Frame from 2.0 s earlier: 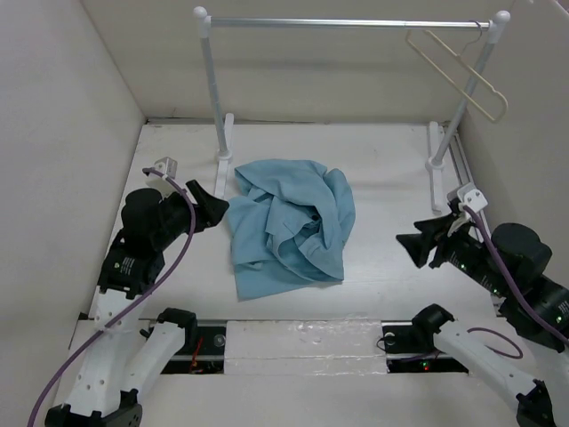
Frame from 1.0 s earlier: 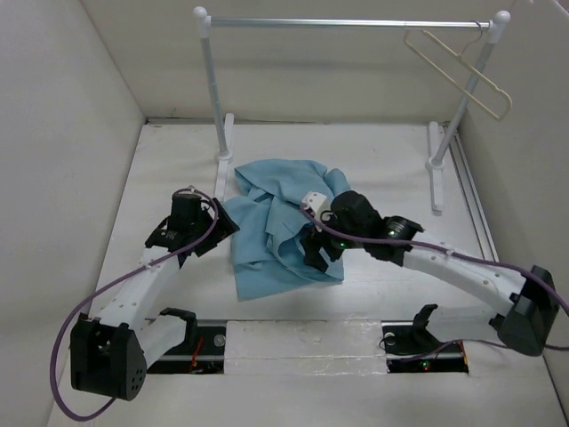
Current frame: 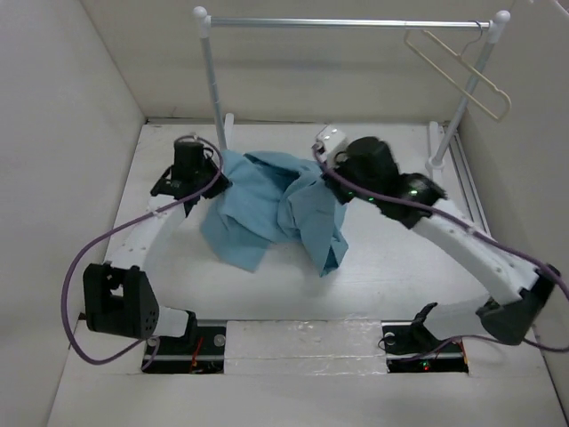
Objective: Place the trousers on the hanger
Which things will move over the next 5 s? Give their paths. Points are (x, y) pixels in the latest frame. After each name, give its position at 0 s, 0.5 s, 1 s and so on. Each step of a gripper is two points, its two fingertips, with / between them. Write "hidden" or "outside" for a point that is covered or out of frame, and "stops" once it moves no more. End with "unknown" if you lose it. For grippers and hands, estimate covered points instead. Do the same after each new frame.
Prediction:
light blue trousers: (276, 205) (271, 251) (274, 254) (274, 254) (285, 236) (284, 225) (284, 224) (291, 230) (298, 240) (302, 248) (302, 248)
robot's left gripper: (228, 184)/(230, 183) (159, 189)/(188, 166) (182, 197)/(209, 181) (236, 212)/(265, 204) (224, 209)/(254, 198) (193, 205)/(215, 190) (175, 225)/(196, 203) (181, 221)/(191, 206) (149, 213)/(160, 197) (153, 168)/(166, 153) (190, 182)/(201, 173)
robot's right gripper: (326, 184)/(326, 184) (351, 302)/(351, 302) (366, 272)/(370, 268) (373, 271)/(396, 271) (395, 240)/(395, 240) (371, 214)/(372, 214) (320, 281)/(336, 266) (337, 279)/(337, 279) (355, 303)/(358, 300) (345, 260)/(345, 260) (331, 257)/(335, 253)

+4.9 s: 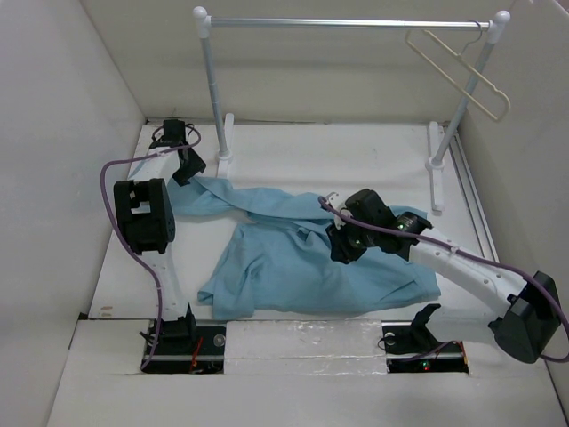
light blue trousers: (302, 248) (302, 248) (303, 240) (303, 248) (304, 252) (303, 249) (304, 241) (307, 238) (323, 247) (325, 242) (325, 242)
robot's left gripper: (190, 181)/(201, 172) (202, 176)/(204, 174) (189, 122)/(190, 120) (177, 233)/(178, 231) (161, 170)/(162, 168) (164, 163)/(165, 160) (156, 158)/(158, 156) (133, 141)/(135, 139) (173, 160)/(175, 158) (184, 179)/(187, 177) (201, 234)/(216, 231)
robot's right gripper: (332, 258)/(335, 254) (327, 258)/(333, 253) (326, 259)/(337, 253) (334, 266)/(343, 261) (397, 218)/(420, 222) (400, 209)/(418, 216) (411, 202)/(411, 202) (447, 207)/(447, 207) (463, 209)/(463, 209) (433, 188)/(434, 189) (372, 230)/(378, 229)

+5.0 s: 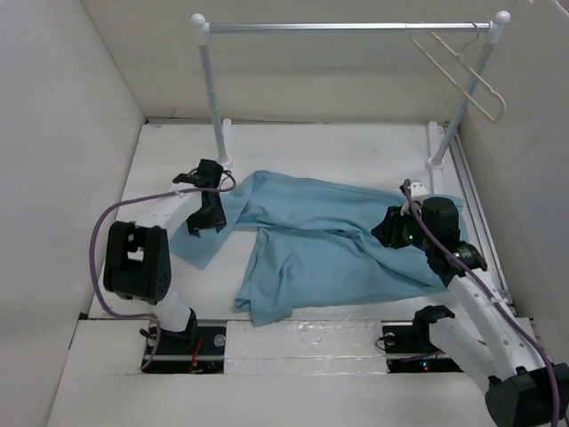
light blue trousers: (325, 242) (325, 242) (325, 242) (325, 242) (325, 242) (325, 242) (326, 242) (330, 240) (315, 232) stops
robot's left gripper: (201, 234)/(217, 231) (206, 254)/(221, 254) (203, 245)/(206, 245) (164, 145)/(167, 144) (196, 232)/(210, 228) (204, 263)/(221, 256) (201, 253)/(204, 251) (191, 216)/(193, 214) (161, 177)/(183, 165) (251, 242)/(253, 242) (254, 325)/(270, 319)
robot's right gripper: (372, 230)/(378, 229) (366, 234)/(372, 232) (373, 229)/(379, 227) (372, 225)/(378, 223) (372, 231)/(378, 229) (370, 232)/(375, 229) (370, 234)/(375, 231) (369, 235)/(374, 232) (366, 236)/(376, 232) (356, 245)/(356, 244) (355, 246)/(361, 241)

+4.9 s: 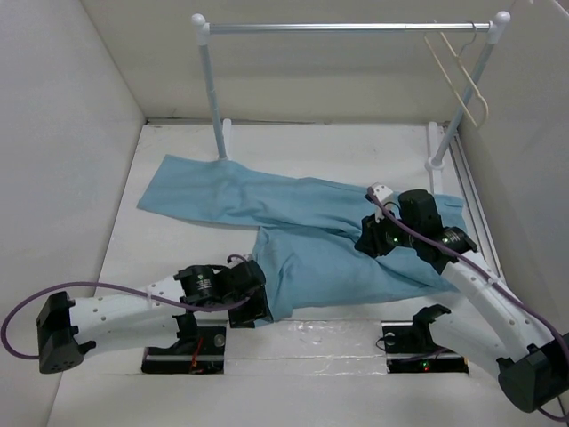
light blue trousers: (314, 231) (314, 231) (314, 231) (308, 231) (309, 230) (313, 230) (325, 226) (326, 225) (329, 222) (324, 215) (324, 217)
robot's left gripper: (255, 323)/(271, 319) (248, 324)/(261, 317) (257, 321)/(260, 320) (220, 231)/(221, 228) (177, 185)/(179, 182) (147, 203)/(149, 201) (162, 188)/(164, 186) (171, 194)/(173, 192) (154, 198)/(157, 196) (137, 195)/(140, 193) (151, 190)/(153, 188)
robot's right gripper: (354, 246)/(360, 241) (359, 249)/(366, 244) (360, 250)/(366, 245) (368, 248)/(376, 243) (377, 244)/(390, 241) (421, 228)/(437, 235) (450, 205)/(468, 216) (452, 211)/(461, 216) (460, 184)/(460, 184) (441, 150)/(449, 160) (485, 211)/(485, 211)

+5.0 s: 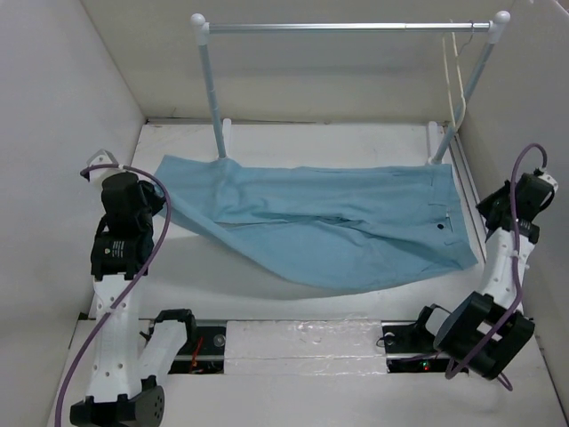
light blue trousers: (324, 217) (324, 217) (324, 216) (324, 216) (324, 215) (322, 215) (318, 206) (305, 201) (300, 201) (298, 193) (294, 191)
robot's left gripper: (149, 191)/(151, 189) (156, 187)/(159, 185) (156, 171)/(159, 169) (158, 167)/(160, 165) (153, 170)/(156, 168) (150, 182)/(152, 180) (136, 184)/(139, 182) (135, 193)/(137, 191) (143, 185)/(145, 183) (137, 171)/(139, 169) (141, 165)/(143, 163)
robot's right gripper: (485, 205)/(485, 205) (472, 258)/(476, 262) (476, 247)/(476, 247) (453, 267)/(453, 267) (462, 261)/(476, 272) (467, 264)/(467, 264) (488, 213)/(488, 213) (464, 207)/(464, 207) (455, 198)/(455, 198) (467, 177)/(467, 177) (453, 164)/(453, 164)

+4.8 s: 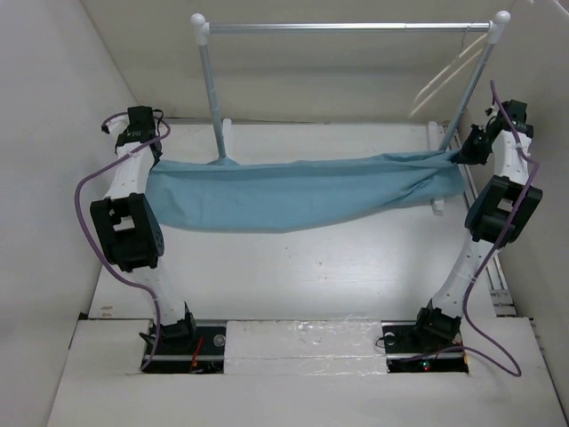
light blue trousers: (296, 191) (290, 190) (276, 209) (273, 234) (286, 236) (293, 222) (298, 211) (298, 211) (298, 211) (293, 211) (284, 213)
robot's left gripper: (142, 169)/(144, 168) (142, 165)/(144, 163) (101, 140)/(102, 137) (102, 174)/(103, 171) (113, 144)/(114, 142) (145, 145)/(147, 144) (149, 142)/(162, 129) (136, 186)/(141, 177) (148, 223)/(155, 209) (145, 211)/(146, 209) (121, 223)/(122, 220)
robot's right gripper: (456, 162)/(456, 162) (446, 191)/(446, 191) (447, 220)/(447, 220) (431, 265)/(431, 265) (429, 263)/(429, 263) (453, 243)/(453, 243) (452, 200)/(466, 208) (396, 199)/(396, 199) (343, 250)/(358, 244) (362, 253)/(380, 250) (396, 247)/(411, 250)

